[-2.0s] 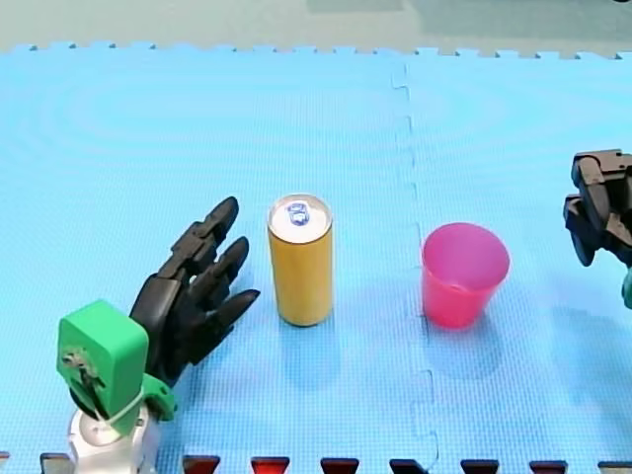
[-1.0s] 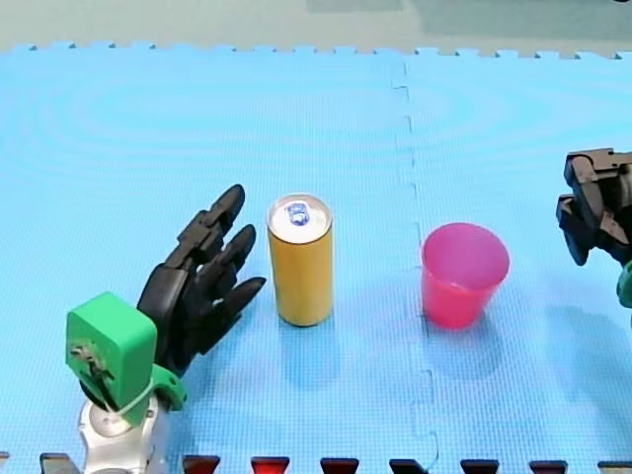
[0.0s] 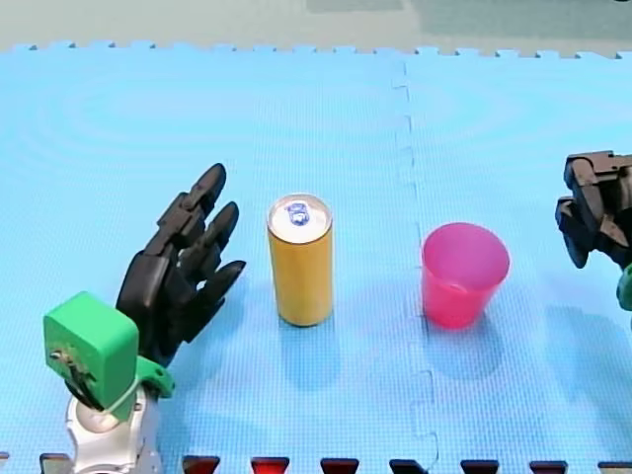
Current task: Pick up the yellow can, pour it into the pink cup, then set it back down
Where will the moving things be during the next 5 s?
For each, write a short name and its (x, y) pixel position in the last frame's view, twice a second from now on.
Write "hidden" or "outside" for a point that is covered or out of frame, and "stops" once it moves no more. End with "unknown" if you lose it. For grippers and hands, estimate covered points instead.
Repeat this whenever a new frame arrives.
yellow can: (301, 260) (301, 260) (301, 260) (301, 260) (303, 259) (310, 256) (311, 253) (310, 250) (307, 247) (304, 243) (301, 233)
robot's left hand: (237, 229) (250, 240) (261, 253) (261, 260) (294, 261) (312, 255) (320, 248) (321, 241) (316, 241) (318, 234) (320, 234)

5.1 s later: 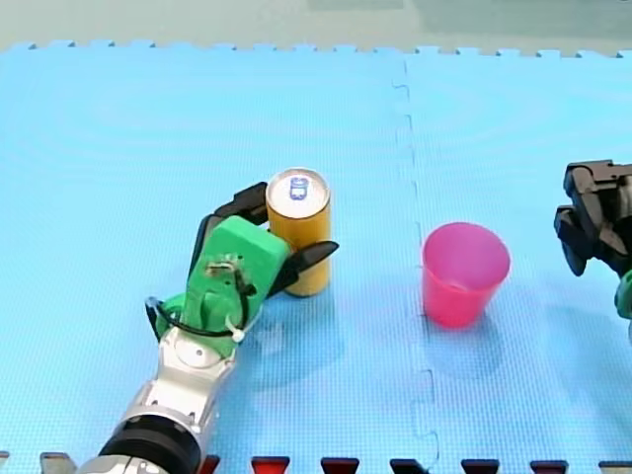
yellow can: (300, 231) (294, 216) (293, 195) (323, 146) (360, 135) (387, 126) (386, 134) (383, 132) (392, 134) (408, 144) (411, 145)
robot's left hand: (320, 232) (313, 230) (314, 190) (335, 160) (365, 152) (386, 141) (378, 146) (370, 142) (379, 143) (395, 154) (391, 152)
robot's right hand: (548, 209) (549, 210) (547, 211) (543, 212) (536, 213) (533, 217) (531, 218) (530, 218) (528, 217) (509, 202) (500, 206)

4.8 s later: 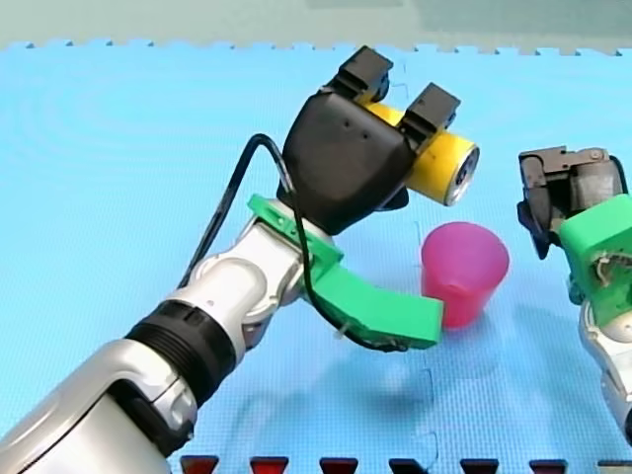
yellow can: (414, 147) (407, 141) (408, 141) (409, 141) (395, 135) (361, 125) (359, 124) (345, 143) (318, 162) (289, 179) (274, 191)
robot's left hand: (395, 157) (390, 150) (390, 151) (388, 149) (384, 145) (350, 134) (358, 135) (355, 157) (346, 186) (300, 186) (292, 190)
robot's right hand: (501, 199) (501, 203) (494, 196) (505, 192) (519, 198) (531, 215) (533, 215) (535, 214) (533, 215) (541, 214) (544, 215)

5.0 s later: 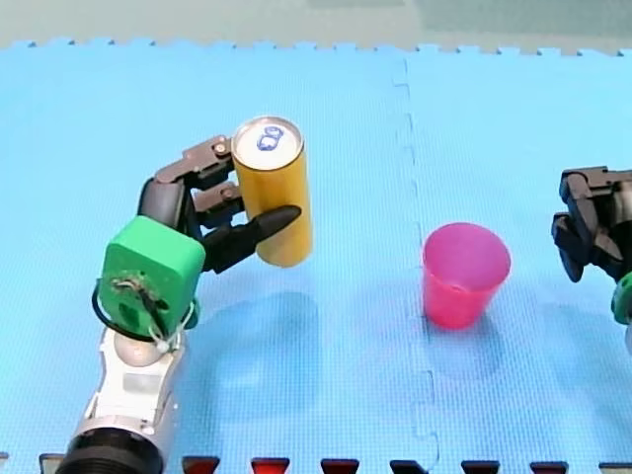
yellow can: (274, 191) (282, 214) (282, 231) (282, 243) (285, 249) (292, 258) (280, 251) (278, 254) stops
robot's left hand: (292, 190) (303, 209) (298, 231) (299, 240) (301, 246) (305, 259) (285, 237) (269, 231) (268, 228) (257, 224) (219, 234)
robot's right hand: (544, 215) (547, 219) (555, 217) (560, 215) (561, 214) (561, 214) (562, 214) (560, 213) (561, 213) (561, 213) (561, 207)

